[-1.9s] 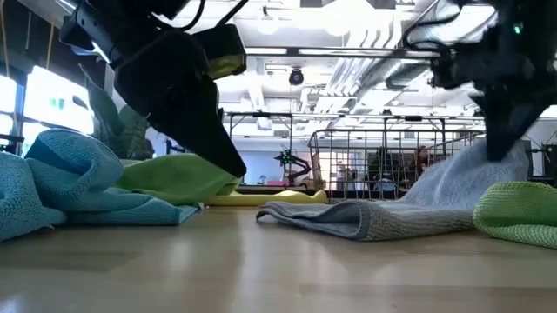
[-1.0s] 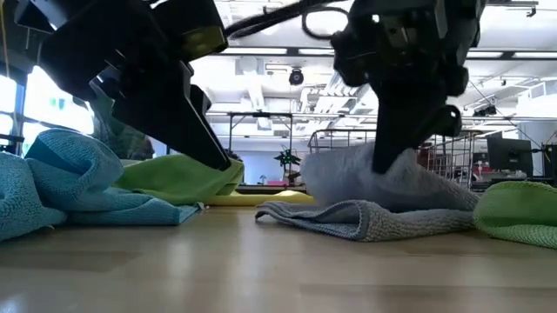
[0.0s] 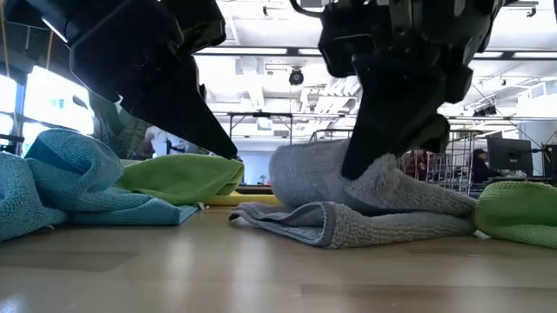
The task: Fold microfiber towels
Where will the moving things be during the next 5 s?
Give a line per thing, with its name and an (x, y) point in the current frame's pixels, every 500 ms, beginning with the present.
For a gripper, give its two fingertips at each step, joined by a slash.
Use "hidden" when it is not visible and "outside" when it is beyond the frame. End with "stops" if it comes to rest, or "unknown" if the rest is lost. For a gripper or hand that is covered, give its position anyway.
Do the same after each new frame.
gray microfiber towel: (357, 198) (346, 198) (346, 215) (346, 215) (346, 214) (345, 214) (345, 214) (361, 169) (376, 124) (391, 94) (399, 119)
robot's left gripper: (233, 154)/(233, 153) (231, 155)/(231, 155) (219, 166)/(217, 169) (203, 163)/(191, 168) (178, 155)/(160, 157) (183, 150)/(165, 152) (185, 146)/(169, 147) (162, 153)/(140, 147) (154, 152)/(129, 145) (196, 155)/(185, 152) (244, 165)/(245, 167)
robot's right gripper: (347, 178)/(347, 178) (325, 164)/(327, 171) (359, 139)/(347, 161) (377, 172)/(351, 162) (343, 208)/(319, 186) (331, 253)/(309, 226) (302, 269)/(296, 253) (292, 237)/(291, 237) (321, 94)/(321, 94) (369, 49)/(369, 49) (388, 64)/(388, 64)

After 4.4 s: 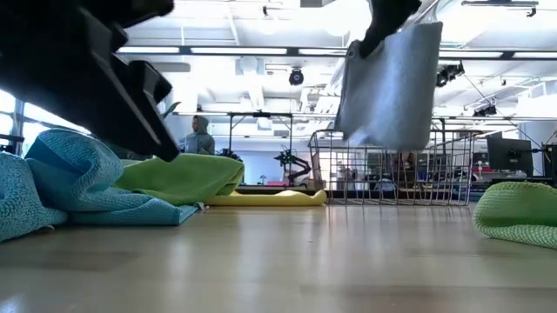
gray microfiber towel: (389, 89) (398, 114) (406, 140) (415, 165) (404, 170) (401, 163) (389, 158) (384, 165) (388, 175) (391, 185) (393, 193)
robot's left gripper: (181, 154)/(165, 149) (239, 163)/(240, 164) (250, 170)/(251, 173) (251, 172)/(252, 174) (252, 172)/(253, 174) (252, 172)/(253, 175) (253, 172)/(255, 175) (253, 172)/(255, 175) (255, 175)/(257, 177) stops
robot's right gripper: (364, 54)/(364, 54) (385, 56)/(385, 56) (394, 102)/(394, 102) (391, 139)/(391, 139) (380, 146)/(380, 146) (377, 126)/(377, 126) (371, 127)/(371, 127) (366, 139)/(366, 139) (372, 169)/(371, 168) (370, 159)/(368, 160) (370, 119)/(370, 124)

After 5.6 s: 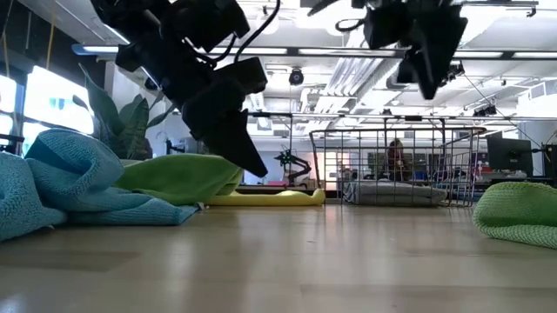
robot's left gripper: (261, 174)/(263, 174) (284, 144)/(286, 138) (289, 114)/(290, 100) (292, 96)/(293, 78) stops
robot's right gripper: (440, 82)/(434, 96) outside outside outside outside outside outside outside outside outside outside

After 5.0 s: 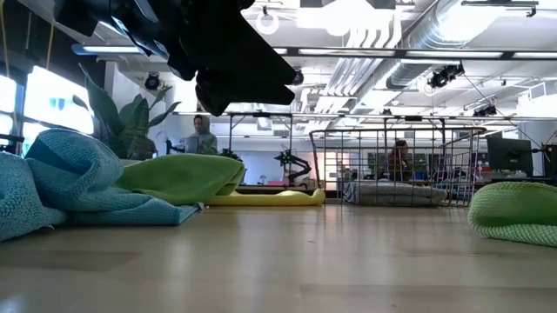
green microfiber towel: (520, 214) (526, 207) (534, 190) (542, 174) (535, 159) (518, 145) (503, 143) (489, 150) (473, 133) (378, 127) (315, 118)
robot's left gripper: (292, 97)/(293, 80) (305, 72)/(304, 58) (351, 16)/outside outside (551, 39)/outside (528, 118)/outside outside outside (399, 76)/(399, 76) (275, 56)/(275, 56) (269, 43)/(269, 43)
robot's right gripper: outside outside outside outside outside outside outside outside outside (437, 36)/(437, 36) (392, 34)/(392, 34)

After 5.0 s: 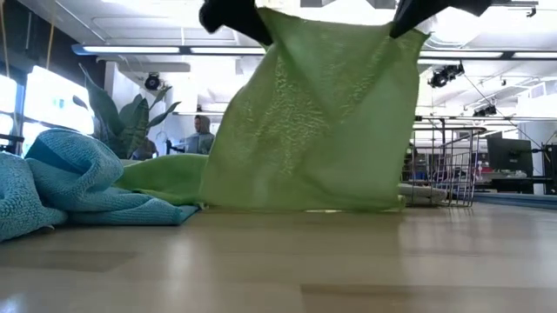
green microfiber towel: (315, 118) (329, 115) (387, 117) (376, 147) (366, 178) (356, 195) (349, 200) (346, 209) (353, 216) stops
robot's left gripper: (269, 43)/(269, 43) (278, 38)/(278, 38) (288, 54)/(288, 54) (279, 131)/(279, 131) (228, 182)/(228, 182) (218, 192)/(218, 192) (212, 194)/(212, 194) (201, 193)/(197, 196) (182, 185)/(178, 190) (260, 151)/(259, 150) (256, 195)/(257, 198)
robot's right gripper: (392, 34)/(392, 34) (399, 40)/(399, 40) (494, 48)/(494, 48) outside (459, 139)/(459, 139) (424, 156)/(424, 156) (413, 173)/(411, 172) (415, 173)/(399, 166) (456, 174)/(437, 173) (467, 199)/(448, 194) (455, 213)/(436, 204)

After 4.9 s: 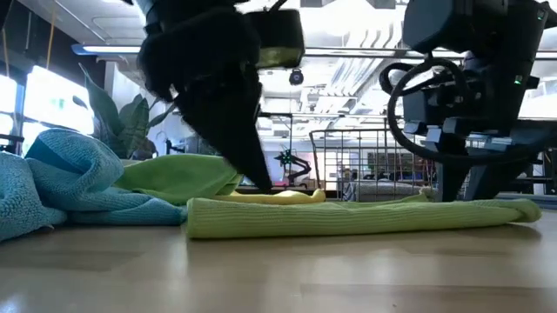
green microfiber towel: (355, 217) (345, 217) (341, 217) (341, 217) (341, 217) (334, 217) (323, 216) (317, 216) stops
robot's left gripper: (263, 188)/(264, 190) (229, 223)/(230, 228) (224, 224)/(223, 230) (223, 226)/(221, 232) (222, 227)/(220, 233) (221, 228)/(219, 234) (221, 228)/(219, 234) (225, 208)/(222, 213) (227, 208)/(224, 213) (216, 218)/(214, 224) (212, 219)/(209, 225)
robot's right gripper: (462, 215)/(443, 206) (442, 209)/(424, 199) (429, 185)/(415, 178) (451, 201)/(436, 194) (419, 172)/(403, 171) (453, 212)/(437, 208) (441, 205)/(430, 198) (461, 161)/(451, 160) (437, 150)/(436, 154) (433, 172)/(443, 174) (419, 203)/(436, 213)

